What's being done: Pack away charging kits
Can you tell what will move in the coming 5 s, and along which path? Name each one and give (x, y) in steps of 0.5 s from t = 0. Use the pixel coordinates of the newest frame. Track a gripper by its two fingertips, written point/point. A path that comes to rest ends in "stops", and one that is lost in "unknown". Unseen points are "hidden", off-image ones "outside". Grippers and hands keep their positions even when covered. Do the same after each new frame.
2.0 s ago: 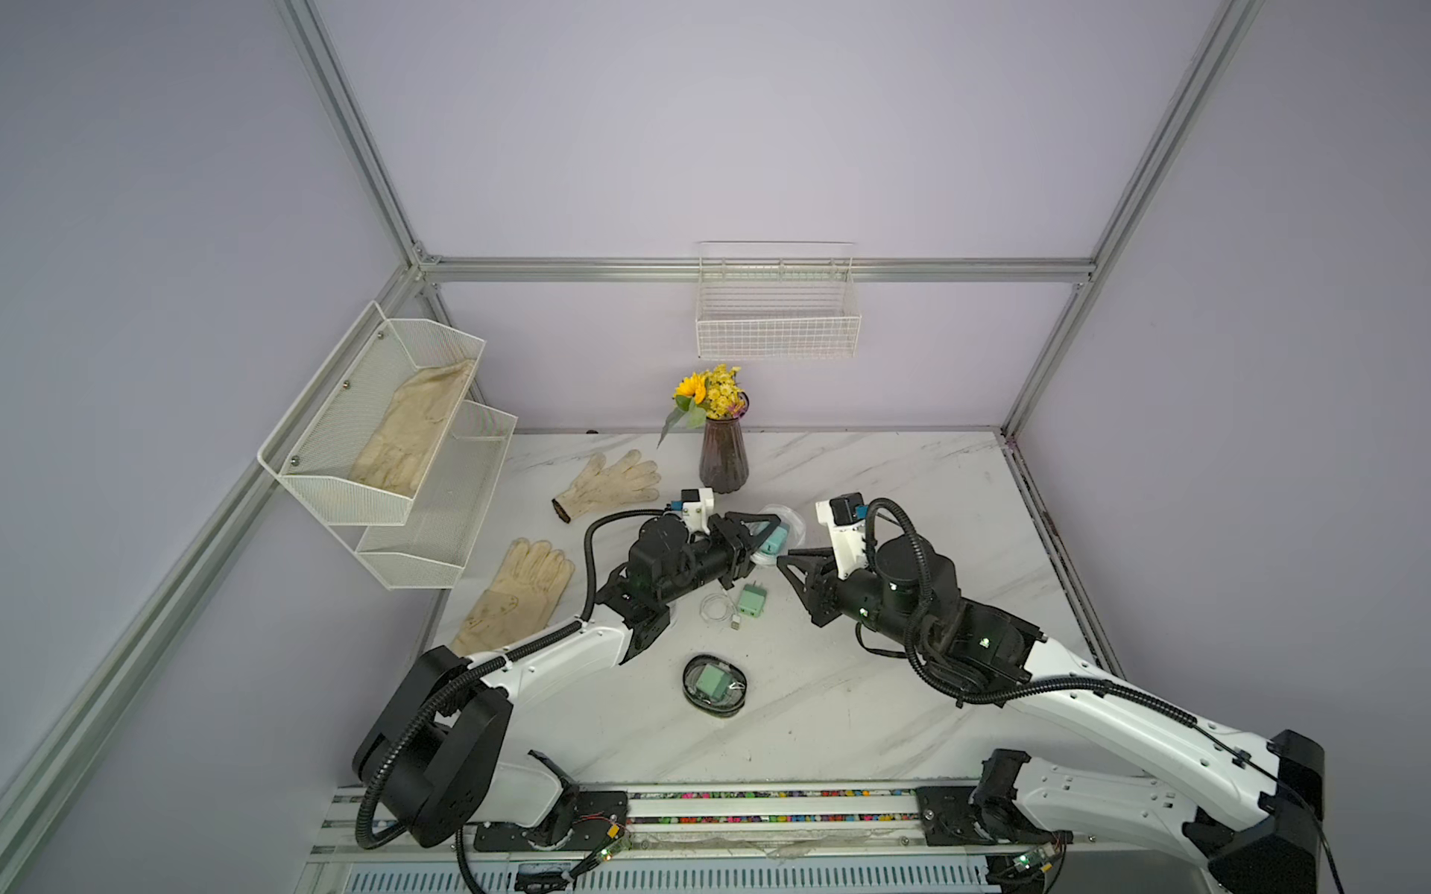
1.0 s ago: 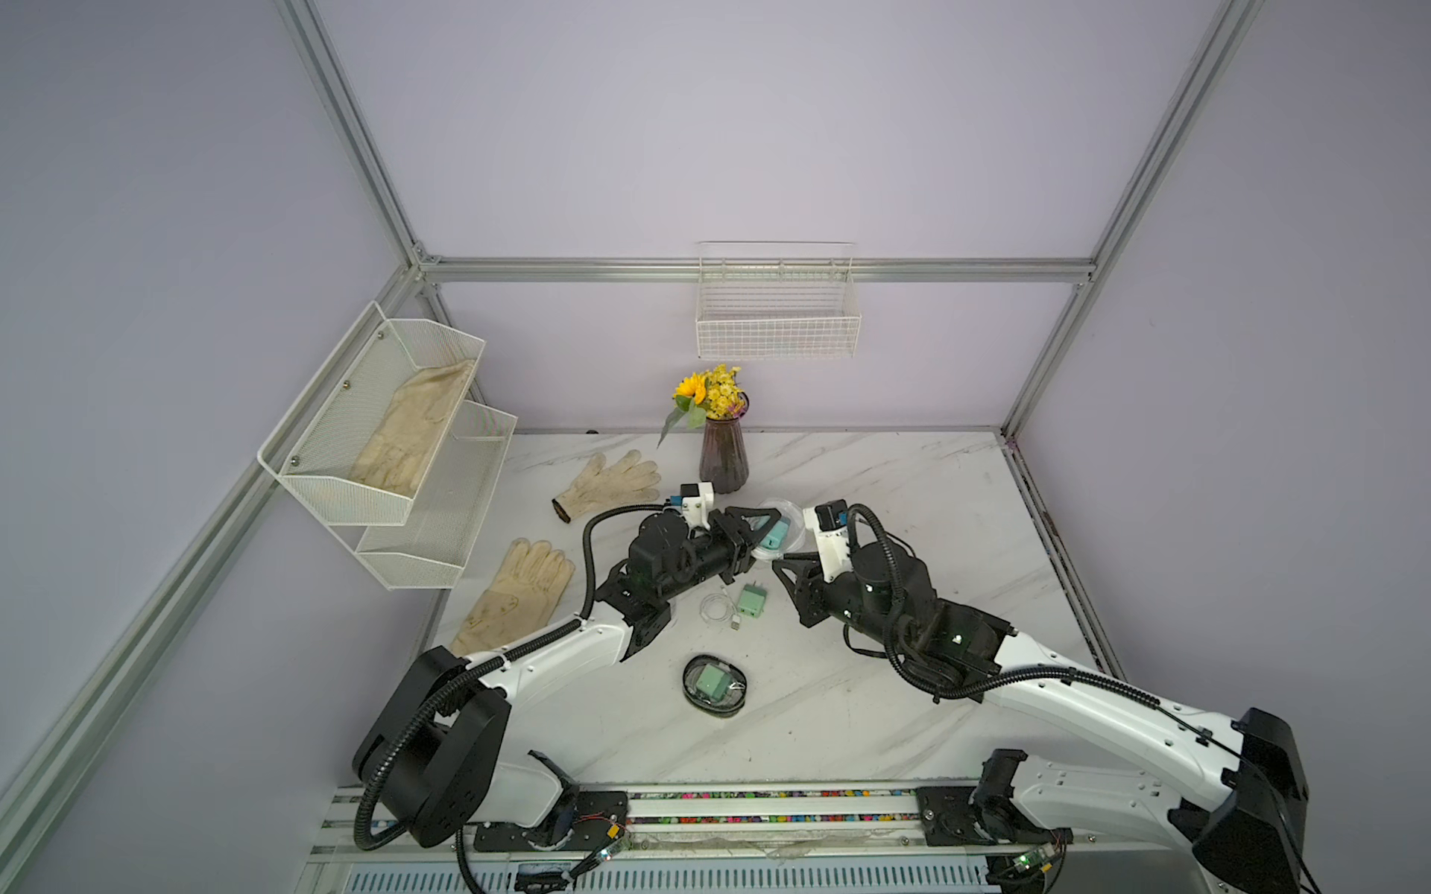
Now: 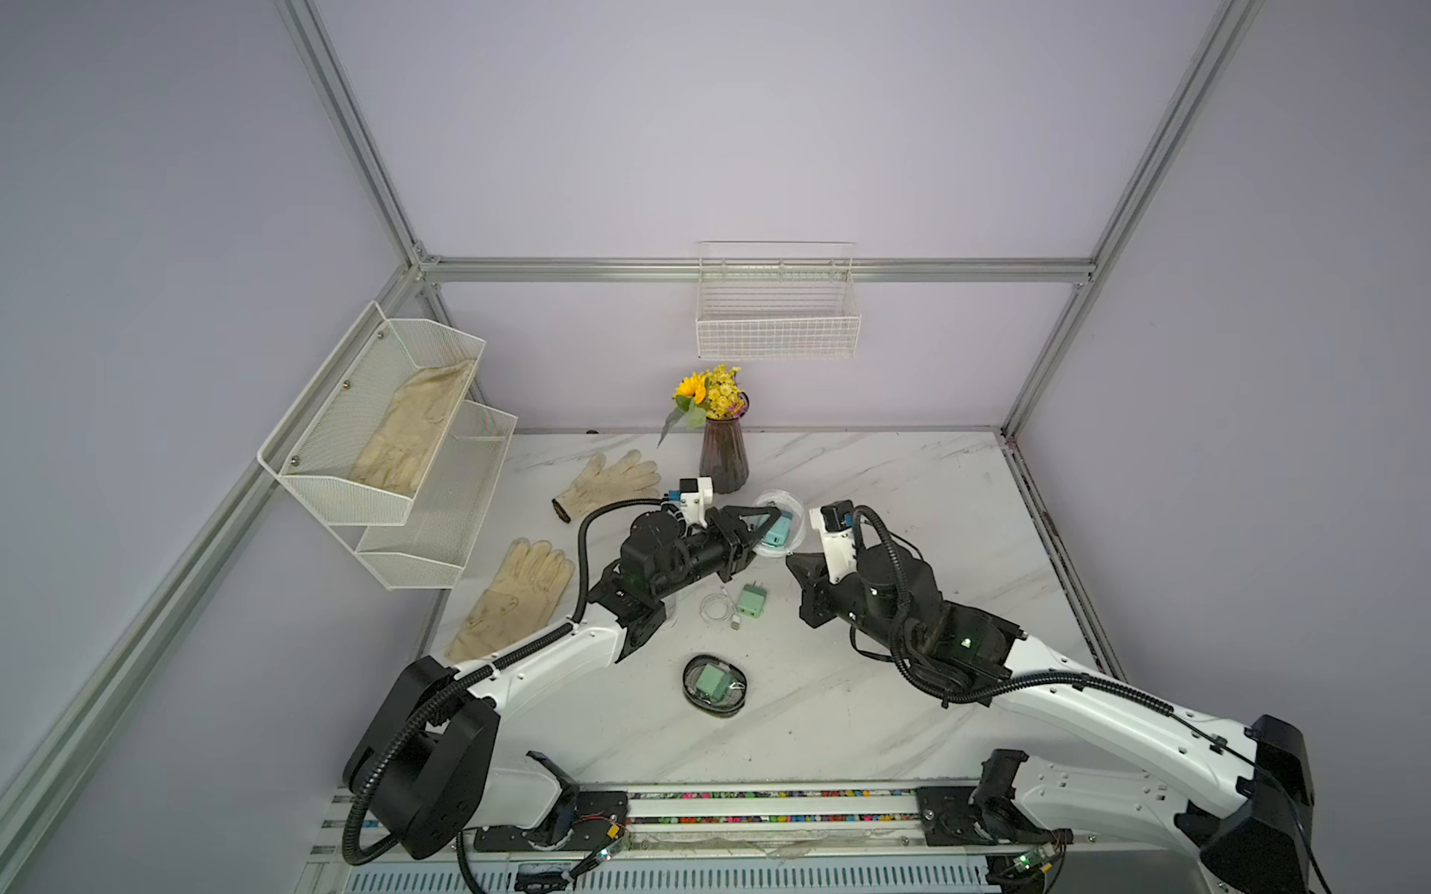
clear round pouch with teal charger and cable: (774, 523) (762, 527) (749, 532) (745, 534) (767, 552) (795, 574) (798, 587) (794, 582) (807, 557) (823, 528) (825, 521)
robot's left gripper: (773, 523)/(777, 511) (762, 525)/(767, 514) (748, 531)/(752, 522) (743, 534)/(747, 528) (749, 542)/(754, 538) (797, 568)/(802, 569) (805, 585)/(809, 588) (800, 578)/(804, 581) (793, 543)/(805, 548) (813, 537)/(826, 538) (820, 533)/(832, 531)
robot's right gripper: (789, 558)/(791, 558) (776, 564)/(778, 563) (773, 565)/(774, 564) (783, 546)/(784, 545) (785, 523)/(786, 521) (812, 537)/(840, 516) (811, 576)/(822, 565) (815, 567)/(816, 565) (826, 539)/(827, 539) (859, 526)/(859, 528) (861, 524)/(861, 525)

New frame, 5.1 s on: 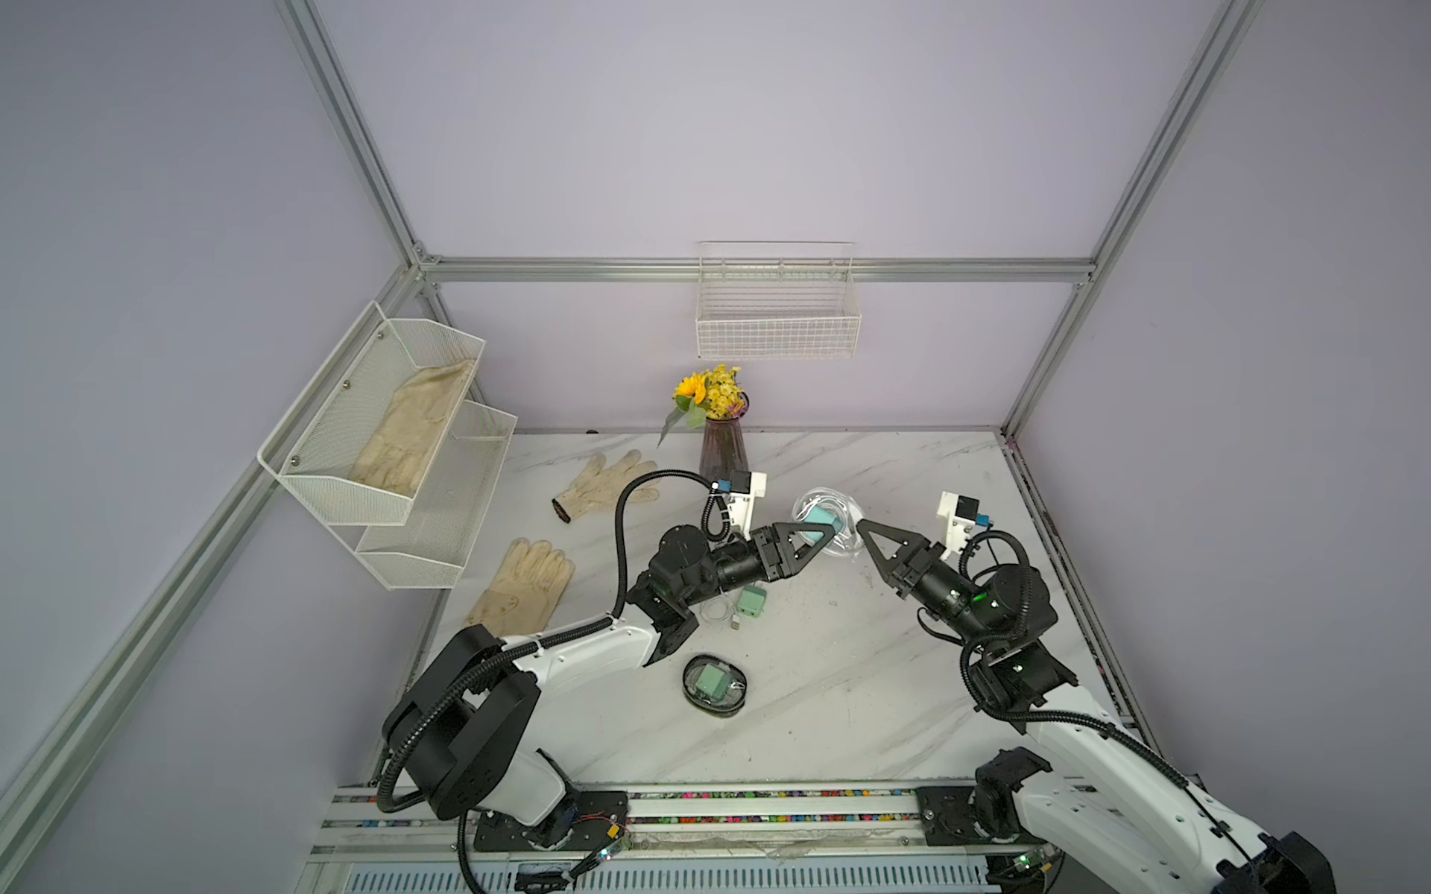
clear round pouch with teal charger and cable: (825, 521) (821, 525) (787, 501) (783, 501) (780, 504) (778, 507) (778, 507) (775, 508) (772, 511) stops
robot's left gripper: (820, 533)/(833, 531) (824, 533)/(832, 530) (795, 511)/(798, 505) (781, 511)/(785, 503) (781, 517)/(785, 508) (779, 519)/(784, 509) (778, 518)/(783, 509) (778, 518)/(783, 508) (774, 522)/(779, 513) (765, 518)/(769, 513) (761, 520)/(764, 519)
robot's right gripper: (860, 525)/(860, 526) (853, 530)/(853, 532) (856, 506)/(864, 509) (792, 550)/(809, 541) (800, 544)/(816, 537) (795, 545)/(807, 540) (793, 554)/(807, 548) (794, 548)/(798, 546) (810, 548)/(811, 547) (809, 536)/(810, 535) (807, 524)/(808, 523)

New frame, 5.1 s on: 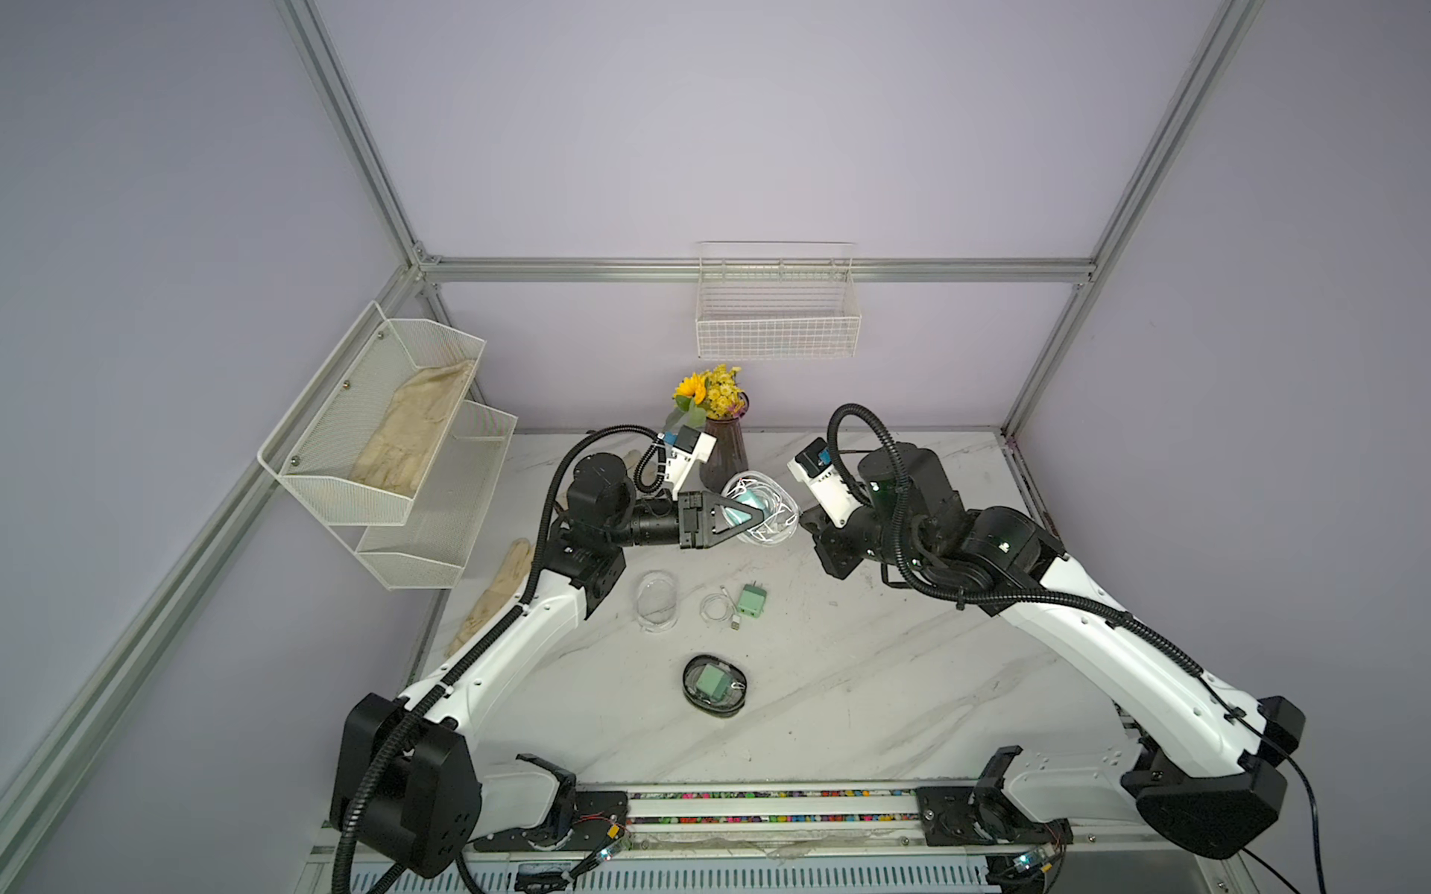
clear round pouch with teal charger and cable: (760, 507) (756, 521) (758, 537) (762, 554) (769, 579) (784, 567) (801, 550) hidden hidden (834, 597) (834, 597)
robot's left gripper: (760, 520)/(762, 520) (756, 536)/(761, 540) (762, 552)/(767, 558) (767, 568)/(771, 574) (781, 595)/(785, 602) (788, 575)/(796, 576) (821, 592)/(836, 587) (842, 588)/(856, 579) (813, 622)/(860, 599) (707, 579)/(749, 572) (645, 610)/(683, 616)
robot's right gripper: (801, 519)/(803, 518) (801, 523)/(802, 521) (799, 528)/(801, 526) (802, 546)/(803, 545) (797, 557)/(798, 556) (819, 515)/(851, 487) (842, 506)/(887, 486) (849, 521)/(892, 503) (844, 522)/(887, 504) (804, 517)/(844, 500) (753, 524)/(789, 509)

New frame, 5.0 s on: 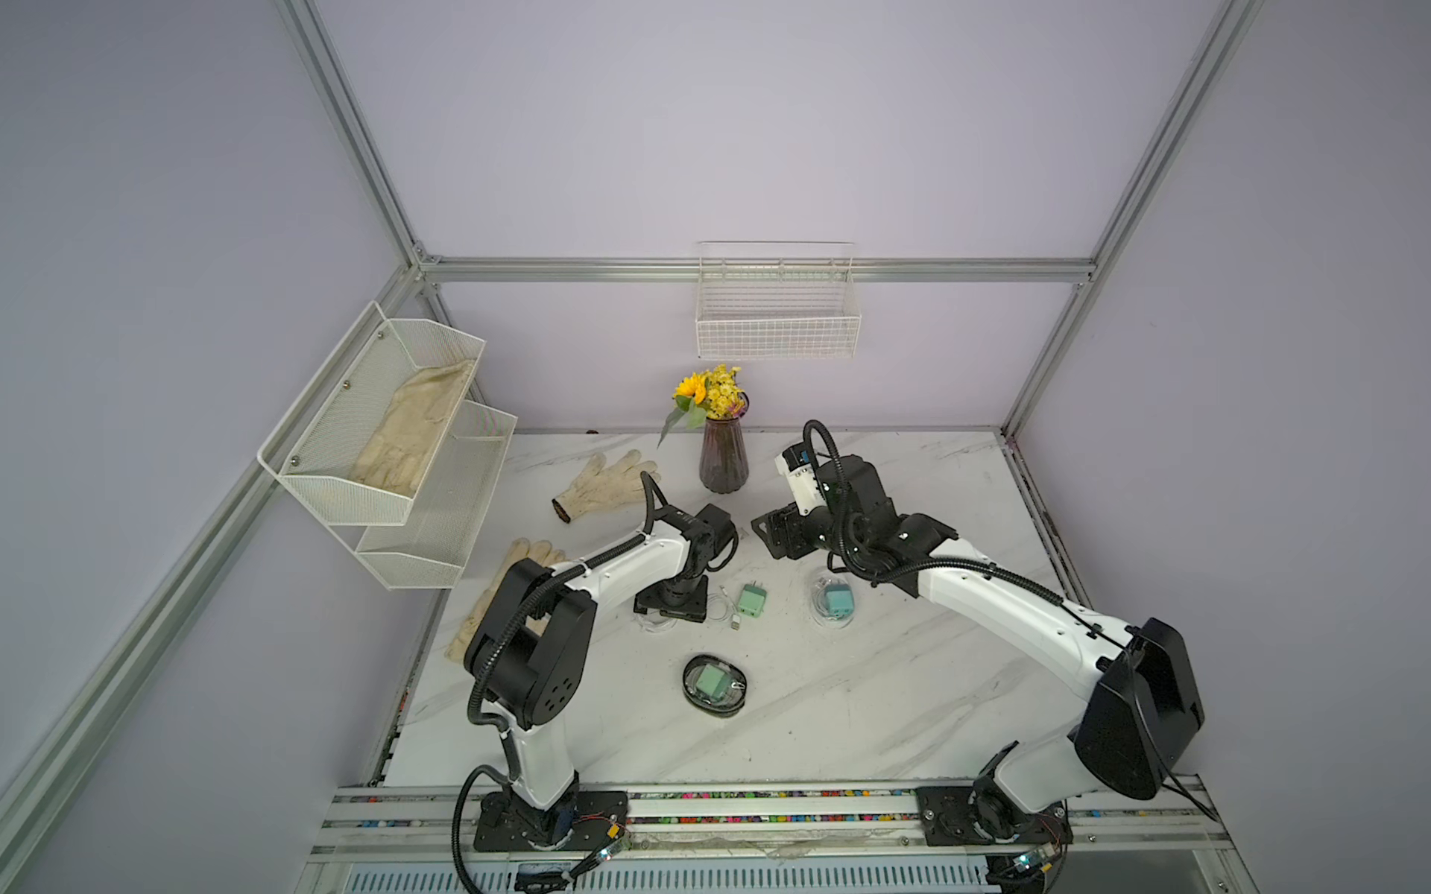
clear round zip pouch: (655, 599) (653, 601) (645, 596) (654, 603) (669, 609) (674, 606) (680, 605) (684, 603) (687, 603) (700, 602) (701, 603)
robot's left gripper: (646, 610)/(684, 616) (644, 593)/(677, 600) (667, 583)/(668, 583) (673, 599)/(674, 598) (684, 601)/(685, 601) (689, 594)/(690, 594) (690, 593)/(691, 592) (698, 589)/(699, 588) stops
robot's right gripper: (754, 524)/(789, 509) (751, 517)/(785, 502) (747, 523)/(778, 509) (702, 592)/(721, 583) (708, 601)/(730, 590) (715, 604)/(736, 593) (729, 607)/(733, 605) (729, 589)/(732, 588) (721, 593)/(723, 593) stops

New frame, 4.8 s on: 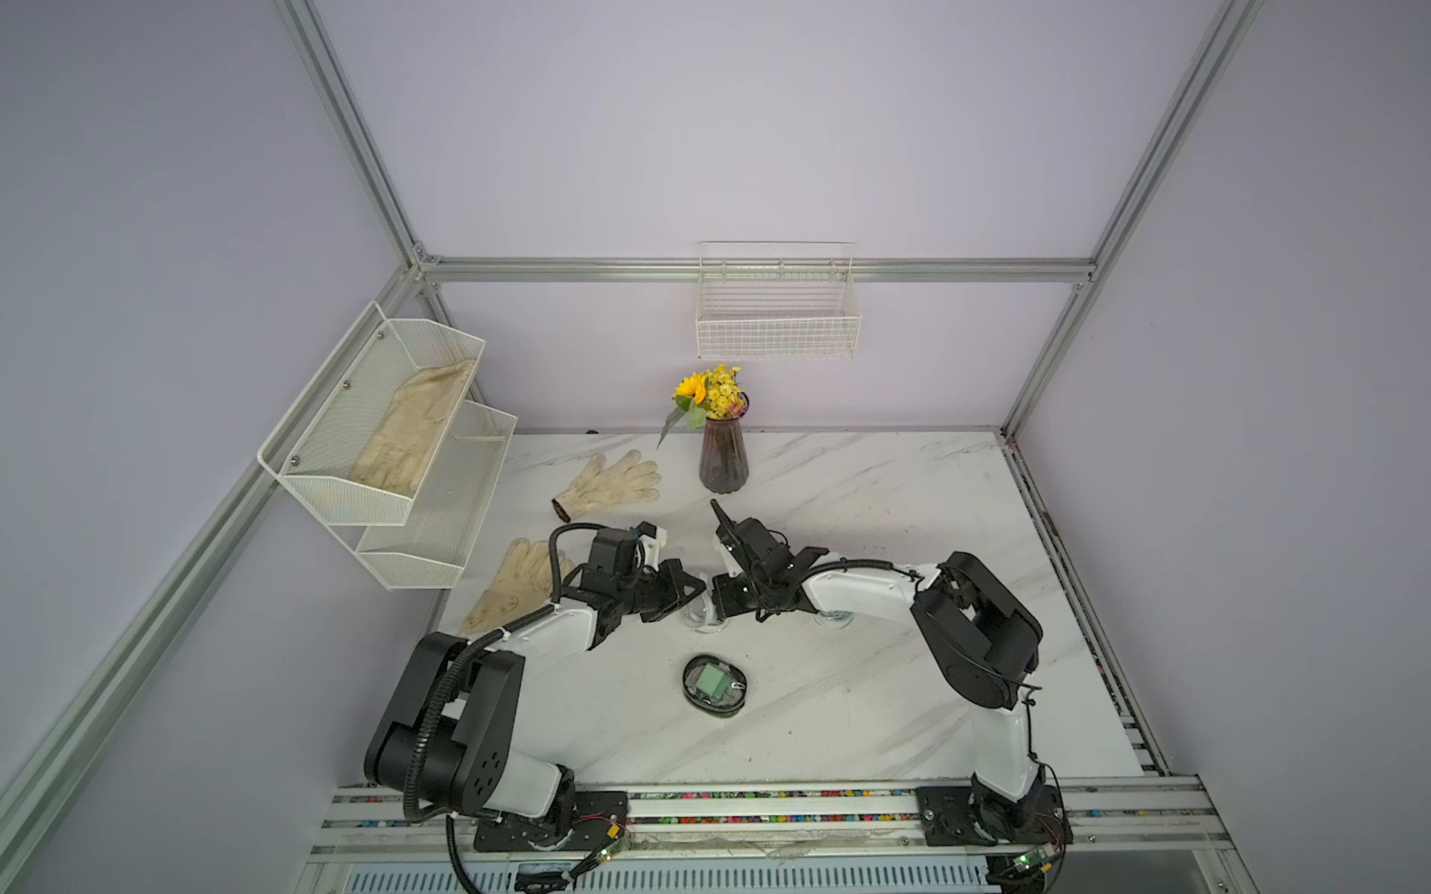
green charger plug: hidden hidden (767, 599) (767, 599) hidden hidden (722, 588) (721, 592) hidden hidden (721, 599)
robot's right gripper: (714, 600)/(716, 599) (717, 601)/(723, 600) (709, 571)/(735, 567) (754, 587)/(792, 583) (752, 602)/(775, 599) (733, 576)/(753, 573) (709, 590)/(728, 589) (704, 600)/(723, 600) (696, 594)/(714, 593) (697, 596)/(724, 594) (700, 575)/(728, 571)

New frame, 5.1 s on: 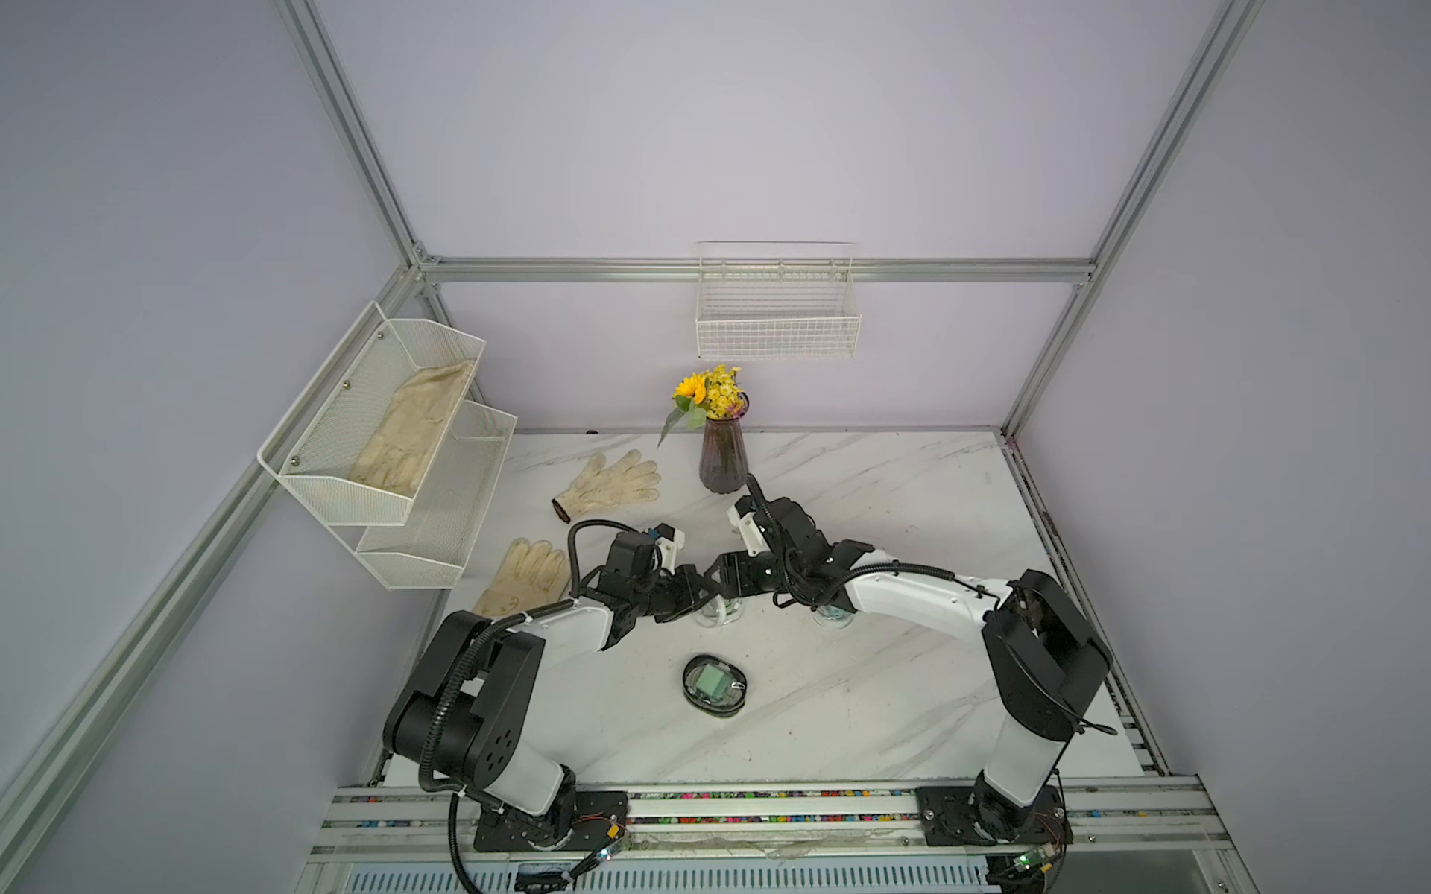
clear round zip pouch: (715, 599) (719, 601) (720, 601) (720, 600) (722, 597) (724, 597) (724, 597) (722, 583) (718, 558) (718, 539) (722, 539)
coiled white cable: (718, 608) (719, 608) (720, 608) (720, 608) (722, 606) (724, 606) (724, 606) (723, 592) (720, 566) (720, 545) (724, 545)
green charger plug: (720, 599) (718, 597) (718, 597) (719, 597) (722, 598) (724, 599) (724, 599) (721, 584) (717, 559) (720, 543) (718, 541)
robot's left gripper: (716, 591)/(718, 589) (700, 582)/(726, 570) (690, 574)/(717, 563) (690, 596)/(716, 583) (694, 606)/(721, 590) (708, 603)/(729, 587) (717, 599)/(732, 586) (719, 594)/(729, 586) (715, 553)/(724, 543) (719, 542)/(729, 530) (715, 541)/(726, 529)
robot's right gripper: (705, 576)/(733, 572) (728, 575)/(752, 571) (732, 590)/(738, 589) (737, 589)/(738, 589) (739, 593)/(740, 593) (740, 592)/(741, 592) (741, 590)/(742, 590) (745, 577)/(752, 575) stops

